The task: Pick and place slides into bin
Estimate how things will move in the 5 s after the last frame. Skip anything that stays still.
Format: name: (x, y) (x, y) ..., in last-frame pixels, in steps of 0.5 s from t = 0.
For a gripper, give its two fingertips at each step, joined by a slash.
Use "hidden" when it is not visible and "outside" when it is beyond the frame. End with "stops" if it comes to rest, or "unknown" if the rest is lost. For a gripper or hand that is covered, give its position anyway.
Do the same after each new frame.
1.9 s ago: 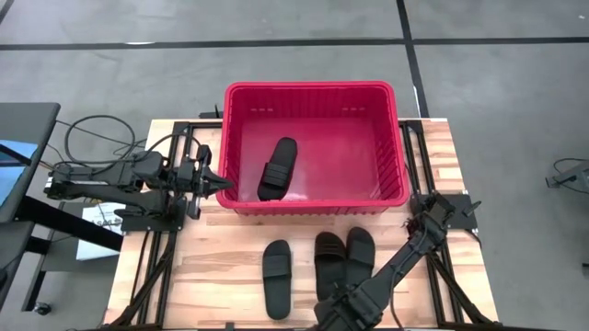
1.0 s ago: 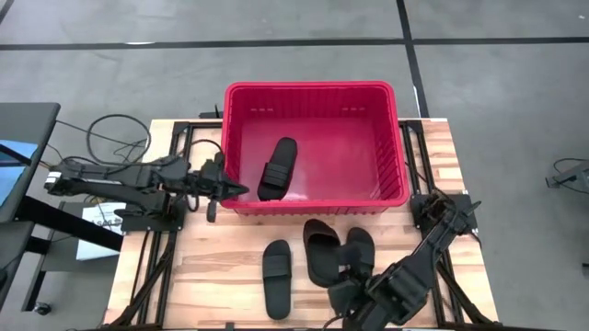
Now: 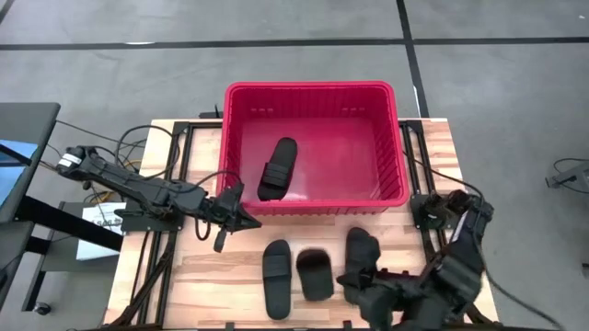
black slide sandal: (315, 275) (318, 292) (320, 305) (320, 305) (320, 305) (320, 305) (320, 305) (320, 305) (320, 305) (319, 303) (317, 300)
robot's left gripper: (262, 225)/(262, 225) (262, 225)/(262, 225) (261, 227)/(261, 227) (258, 235)/(258, 235) (255, 240)/(255, 240) (254, 242)/(254, 242) stops
robot's right gripper: (337, 278)/(337, 278) (350, 266)/(350, 266) (357, 293)/(357, 287) (333, 328)/(333, 308) (321, 326)/(322, 311) (329, 311)/(330, 297) (331, 315)/(332, 301) (327, 311)/(329, 298) (329, 310)/(332, 299) (333, 304)/(337, 291) (323, 298)/(325, 288)

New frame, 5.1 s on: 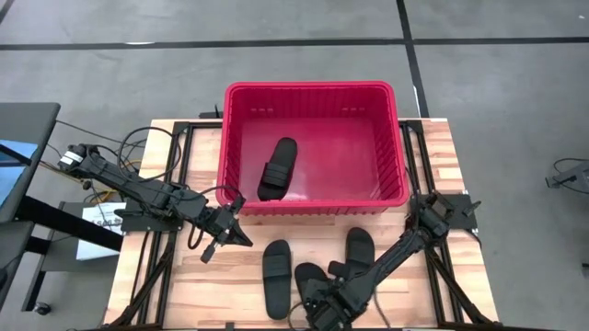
black slide sandal: (317, 300) (318, 298) (323, 300) (321, 305) (315, 301) (304, 302) (279, 316) (271, 318) (268, 317) (272, 306) (276, 305)
robot's left gripper: (252, 246)/(252, 246) (251, 246)/(251, 246) (251, 246)/(251, 246) (251, 246)/(251, 246) (242, 260)/(242, 260) (231, 270)/(231, 270) (230, 270)/(230, 270) (233, 268)/(233, 268) (232, 270)/(232, 270) (234, 269)/(233, 269) (240, 263)/(231, 272)
robot's right gripper: (322, 296)/(323, 290) (324, 294)/(324, 293) (335, 290)/(335, 290) (331, 288)/(331, 288) (323, 281)/(323, 281) (308, 280)/(308, 280) (282, 297)/(282, 297) (277, 303)/(277, 303) (275, 297)/(275, 297) (278, 285)/(278, 285) (282, 283)/(282, 283)

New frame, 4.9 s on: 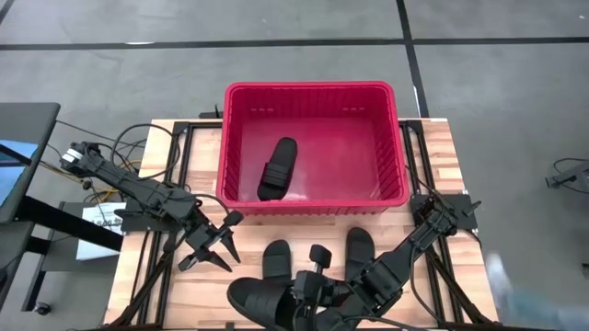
black slide sandal: (275, 307) (277, 297) (278, 288) (277, 287) (277, 293) (275, 291) (271, 279) (276, 268) (282, 257) (289, 227) (273, 135)
robot's left gripper: (239, 264)/(231, 271) (239, 264)/(229, 274) (239, 264)/(229, 274) (241, 263)/(231, 272) (242, 261)/(232, 271) (244, 259)/(235, 269) (242, 261)/(236, 268) (241, 262)/(239, 264) (245, 257)/(243, 259) (256, 232)/(255, 234) (243, 152)/(245, 154)
robot's right gripper: (283, 285)/(283, 285) (277, 269)/(277, 269) (281, 262)/(281, 262) (280, 264)/(280, 264) (283, 268)/(283, 268) (281, 265)/(281, 265) (275, 253)/(275, 253) (275, 260)/(277, 253) (294, 259)/(299, 242) (333, 230)/(337, 218) (354, 227)/(355, 220)

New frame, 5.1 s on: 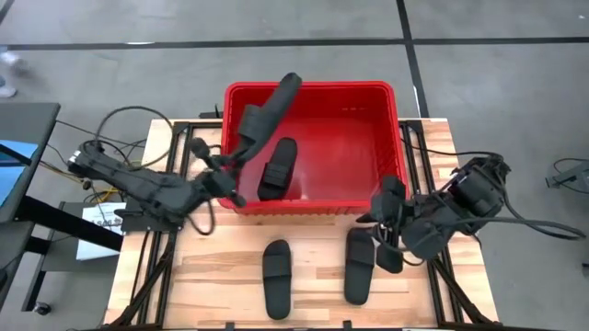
black slide sandal: (268, 118) (280, 136) (278, 144) (263, 151) (255, 156) stops
robot's left gripper: (249, 150)/(250, 152) (266, 155)/(267, 157) (273, 150)/(273, 152) (261, 150)/(261, 152) (257, 158)/(257, 160) (254, 162)/(254, 164) (255, 161)/(255, 163) (255, 154)/(256, 156) (256, 155)/(256, 158) (255, 158)/(256, 161) (252, 156)/(253, 165)
robot's right gripper: (355, 230)/(356, 223) (357, 234)/(357, 227) (355, 228)/(355, 221) (368, 217)/(368, 209) (387, 200)/(386, 193) (386, 208)/(385, 201) stops

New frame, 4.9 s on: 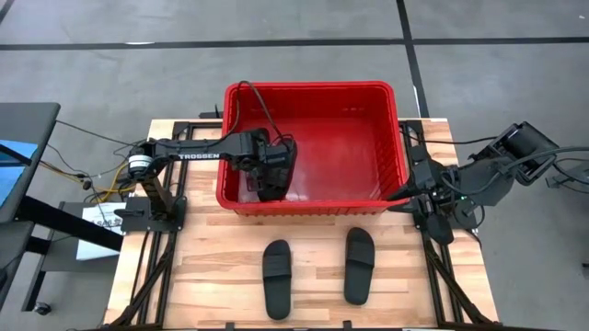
robot's left gripper: (253, 157)/(254, 164) (250, 157)/(251, 168) (249, 158)/(250, 171) (248, 162)/(248, 175) (246, 165)/(246, 179) (245, 163)/(244, 177) (256, 138)/(257, 153) (289, 156)/(287, 174) (288, 197)/(286, 220) (271, 203)/(270, 223) (245, 221)/(239, 240)
robot's right gripper: (387, 209)/(386, 202) (387, 209)/(386, 202) (388, 212)/(387, 204) (388, 212)/(387, 204) (388, 212)/(387, 204) (388, 212)/(387, 204) (386, 207)/(384, 200) (389, 213)/(387, 206) (376, 218)/(376, 211) (380, 237)/(380, 229) (379, 260)/(381, 254)

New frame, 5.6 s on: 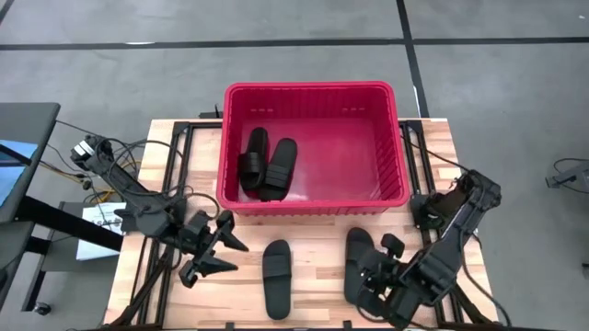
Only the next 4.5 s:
robot's left gripper: (249, 250)/(239, 267) (248, 261)/(242, 277) (261, 287)/(258, 300) (272, 306)/(269, 318) (273, 310)/(272, 322) (274, 310)/(272, 323) (273, 305)/(271, 317) (272, 306)/(270, 318) (274, 306)/(274, 307) (272, 305)/(272, 305)
robot's right gripper: (358, 273)/(360, 268) (367, 274)/(369, 268) (379, 278)/(380, 272) (391, 286)/(391, 280) (400, 290)/(400, 284) (401, 291)/(400, 284) (400, 290)/(400, 284) (399, 290)/(399, 283) (397, 288)/(397, 282) (395, 286)/(395, 280)

